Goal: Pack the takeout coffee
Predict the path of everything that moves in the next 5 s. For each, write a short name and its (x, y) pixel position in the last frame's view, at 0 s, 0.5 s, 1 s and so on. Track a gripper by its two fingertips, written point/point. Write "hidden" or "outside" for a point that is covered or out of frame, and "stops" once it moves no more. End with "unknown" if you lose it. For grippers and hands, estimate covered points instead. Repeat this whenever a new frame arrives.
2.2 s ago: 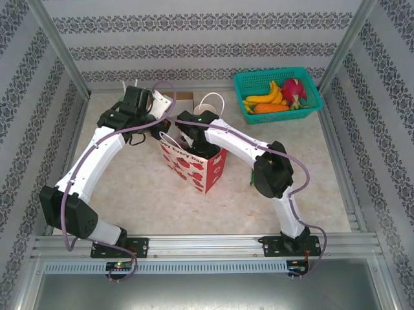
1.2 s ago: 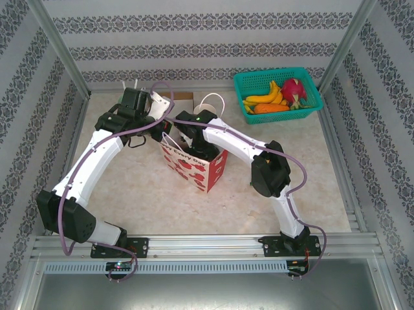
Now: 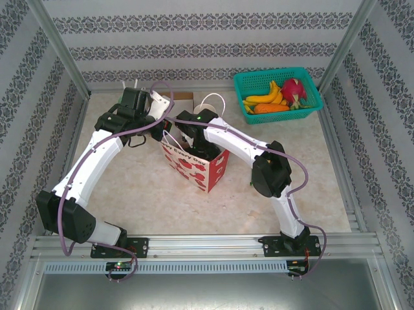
robot's right gripper: (193, 168)/(210, 160) (193, 168)/(210, 160) (193, 169)/(212, 159) (192, 168)/(213, 158) (190, 162)/(211, 153) (189, 159)/(211, 149) (189, 158)/(211, 148) (188, 155)/(210, 146) (188, 154)/(210, 143) (187, 142)/(209, 130) (199, 154)/(219, 141)

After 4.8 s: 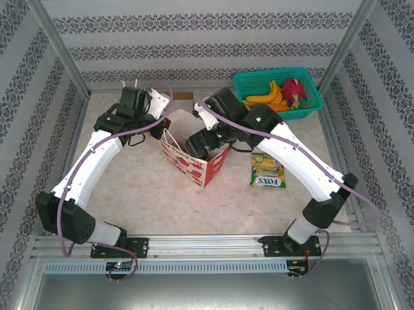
paper bag with red print: (193, 148) (194, 148) (192, 147) (185, 146) (179, 141) stops
robot's left gripper: (169, 123)/(169, 123) (169, 123)/(169, 123) (166, 123)/(166, 123) (159, 129)/(161, 130) (150, 133)/(160, 133) (124, 116)/(150, 115) (103, 99)/(125, 91) (113, 85)/(127, 81) (123, 81)/(123, 81) (122, 75)/(122, 75) (117, 71)/(117, 71)
robot's right gripper: (191, 147)/(213, 134) (218, 170)/(236, 157) (226, 161)/(231, 160) (216, 145)/(221, 145) (207, 135)/(212, 135) (214, 124)/(228, 126) (232, 104)/(256, 109) (244, 109)/(269, 115) (253, 112)/(278, 119) (257, 112)/(283, 120) (262, 114)/(285, 122)

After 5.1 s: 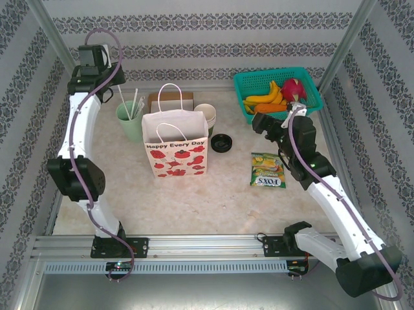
white wrapped straw: (124, 101) (122, 102) (129, 102) (136, 102) (144, 103) (152, 119) (160, 135) (169, 141) (173, 145) stops
robot's left gripper: (116, 72)/(116, 72) (110, 67)/(110, 67) (110, 81)/(110, 81) (112, 80)/(112, 80) (146, 79)/(146, 79) (167, 96)/(167, 96) (180, 112)/(180, 113) (189, 122)/(189, 122) (189, 123)/(192, 127) (182, 110)/(194, 126) (152, 101)/(175, 116)
robot's right gripper: (259, 115)/(281, 122) (251, 112)/(271, 117) (235, 107)/(254, 111) (232, 106)/(250, 111) (222, 111)/(239, 113) (202, 117)/(217, 121) (194, 122)/(208, 130) (195, 123)/(209, 131) (196, 123)/(210, 131) (198, 121)/(212, 129) (211, 113)/(226, 122)

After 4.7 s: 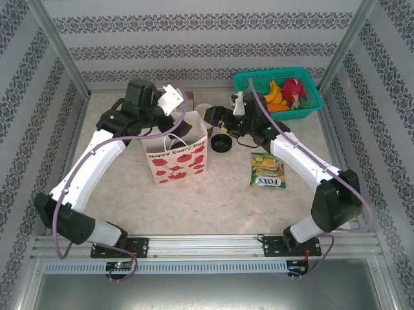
paper bag with red print: (177, 146) (177, 146) (177, 147) (161, 147) (144, 147) (149, 145) (169, 142) (179, 144) (195, 142) (210, 140) (219, 139)
coffee cup with black lid: (182, 152) (182, 153) (182, 153) hidden hidden hidden hidden hidden (209, 149) (214, 149) (223, 149)
white wrapped straw: (171, 146) (172, 144) (173, 143) (158, 144) (144, 145) (149, 143) (168, 140) (178, 142) (193, 140) (207, 139) (216, 139)
robot's left gripper: (173, 104)/(189, 124) (132, 113)/(159, 118) (136, 140)/(150, 138) (125, 141)/(125, 141) (105, 142)/(105, 142) (112, 138)/(112, 138) (141, 136)/(141, 136) (152, 134)/(153, 134) (142, 123)/(160, 120) (152, 109)/(169, 105) (162, 108)/(175, 106)
robot's right gripper: (204, 117)/(219, 126) (216, 111)/(231, 121) (217, 113)/(233, 123) (211, 115)/(229, 122) (192, 121)/(212, 125) (186, 123)/(206, 125) (198, 120)/(214, 122) (206, 125)/(213, 125) (220, 125)/(220, 125) (246, 123)/(247, 123) (253, 127)/(253, 127)

